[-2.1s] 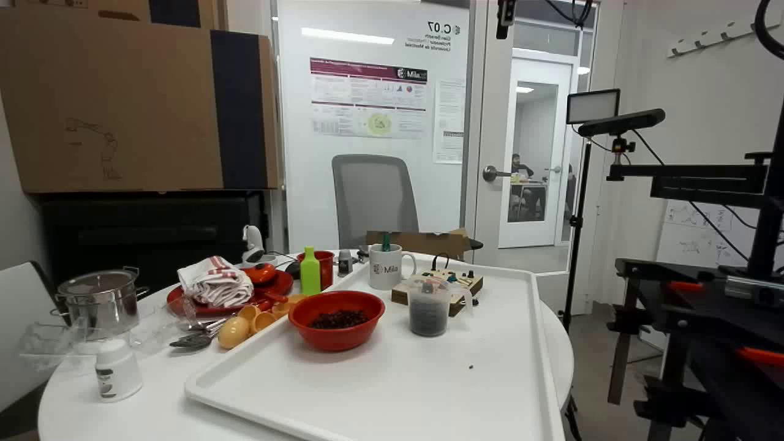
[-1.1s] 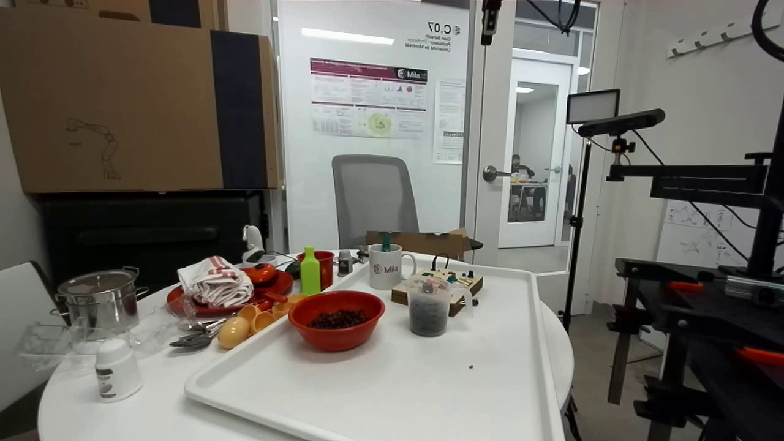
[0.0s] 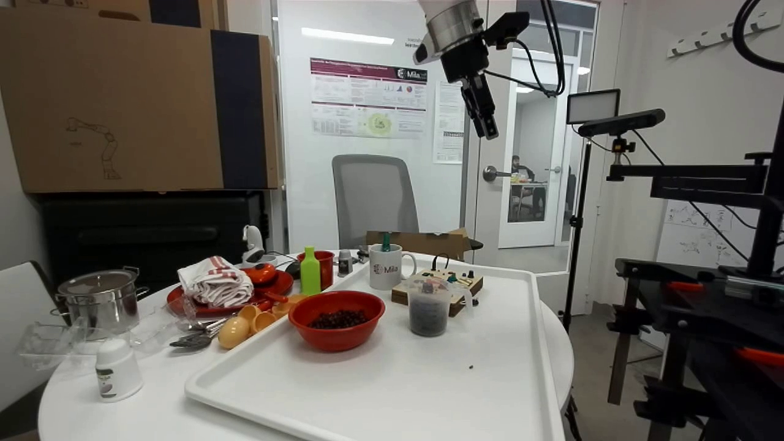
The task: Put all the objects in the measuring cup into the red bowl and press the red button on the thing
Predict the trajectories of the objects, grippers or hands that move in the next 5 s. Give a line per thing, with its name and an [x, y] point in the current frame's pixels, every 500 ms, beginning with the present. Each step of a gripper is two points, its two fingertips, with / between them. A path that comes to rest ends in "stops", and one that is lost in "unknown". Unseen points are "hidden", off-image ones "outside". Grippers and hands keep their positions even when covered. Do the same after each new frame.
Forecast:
gripper: [483, 136]/[492, 139] [490, 151]/[501, 154] [489, 165]/[503, 166] [493, 209]/[505, 219] [506, 227]/[514, 243] [496, 232]/[506, 249] [481, 248]/[493, 268] [473, 267]/[481, 282] [471, 271]/[478, 285] [472, 280]/[482, 295] [468, 279]/[476, 295]

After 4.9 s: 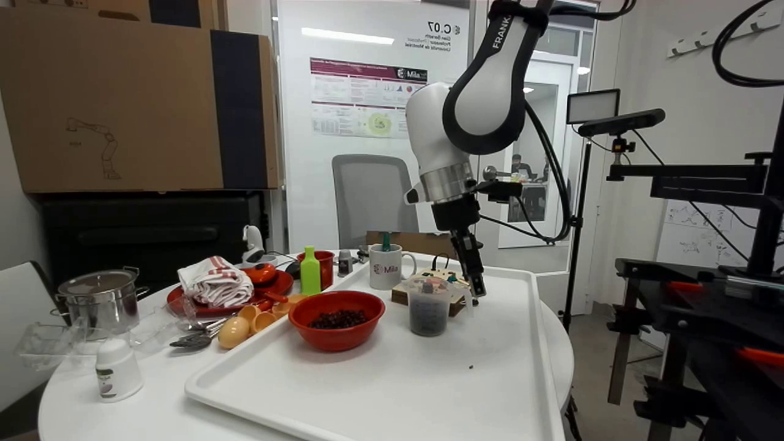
clear plastic measuring cup: [430, 305] [430, 305] [430, 305] [430, 305] [429, 296] [426, 278] [424, 260] [418, 249] [430, 236] [410, 235] [386, 237]
gripper: [470, 281]/[479, 296] [463, 281]/[471, 297] [462, 282]/[470, 300] [459, 286]/[465, 300] [460, 294]/[462, 300] [460, 289]/[463, 295] [451, 245]/[457, 250] [440, 227]/[447, 232] [451, 215]/[460, 219] [417, 189]/[427, 195] [393, 201]/[404, 206]

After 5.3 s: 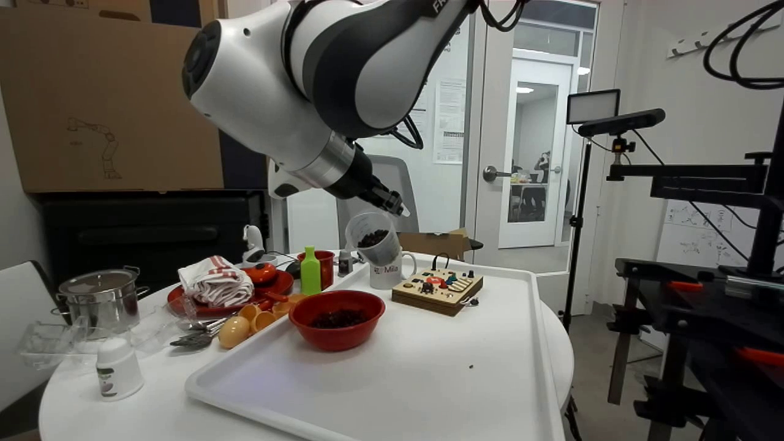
clear plastic measuring cup: [374, 238] [366, 231] [358, 224] [350, 221] hidden hidden hidden hidden hidden hidden hidden
gripper: [388, 208]/[398, 213] [399, 198]/[410, 202] [380, 192]/[391, 197] [356, 186]/[369, 191] [355, 188]/[368, 193] [358, 186]/[372, 190] [358, 181]/[371, 185] [359, 181]/[373, 185] [356, 175]/[370, 179] [352, 171]/[366, 175] [349, 163]/[363, 168]

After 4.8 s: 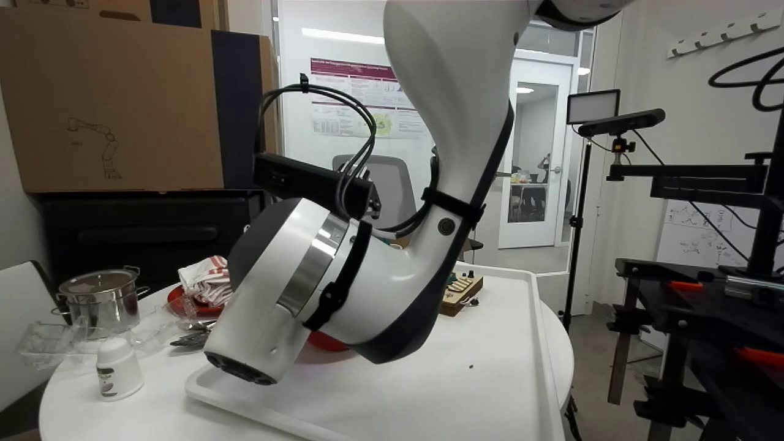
gripper: [350, 166]/[365, 171] [346, 153]/[360, 158] [347, 147]/[361, 152] [353, 146]/[368, 151] [347, 179]/[360, 183] [350, 166]/[363, 171] [339, 134]/[353, 140] [351, 134]/[367, 140] [364, 125]/[380, 131] [363, 123]/[379, 129] [345, 154]/[359, 159]

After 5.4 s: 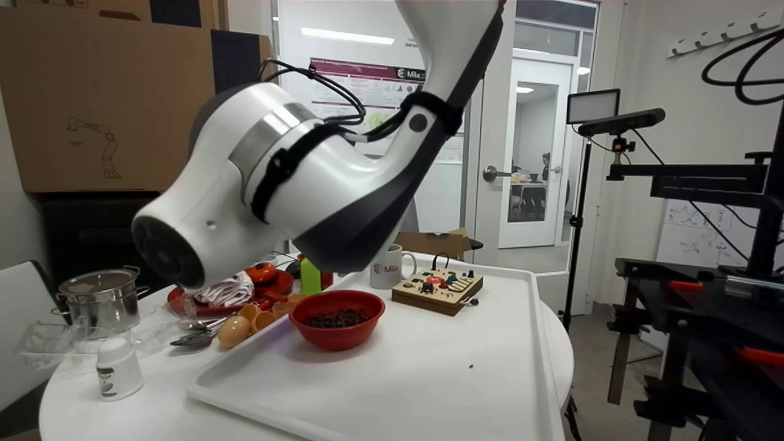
clear plastic measuring cup: hidden [341, 223] [344, 236] [349, 257] [348, 271] [331, 264] [328, 255] [346, 251] [360, 264] [363, 274] [364, 279]
gripper: [341, 164]/[354, 170] [350, 190]/[360, 195] [356, 210]/[365, 215] [358, 233]/[367, 238] [375, 251]/[381, 255] [364, 258]/[368, 260] [351, 231]/[353, 233] [376, 237]/[376, 241] [388, 250]/[387, 255] [391, 265]/[388, 270] [395, 270]/[387, 284]

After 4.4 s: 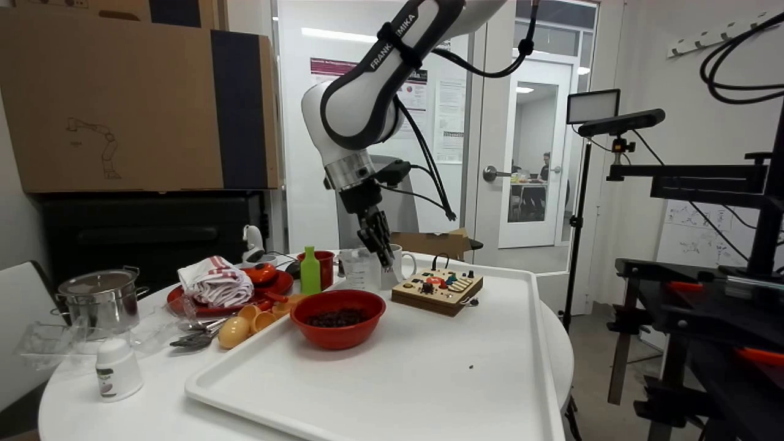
gripper: [391, 261]/[389, 267] [395, 271]/[388, 283] [392, 264]/[381, 281] [383, 232]/[372, 246] [408, 213]/[400, 226] [440, 226]/[428, 236] [447, 230]/[434, 240] [449, 234]/[430, 243] [462, 234]/[439, 243] [462, 242]/[448, 247] [454, 253]/[454, 253]

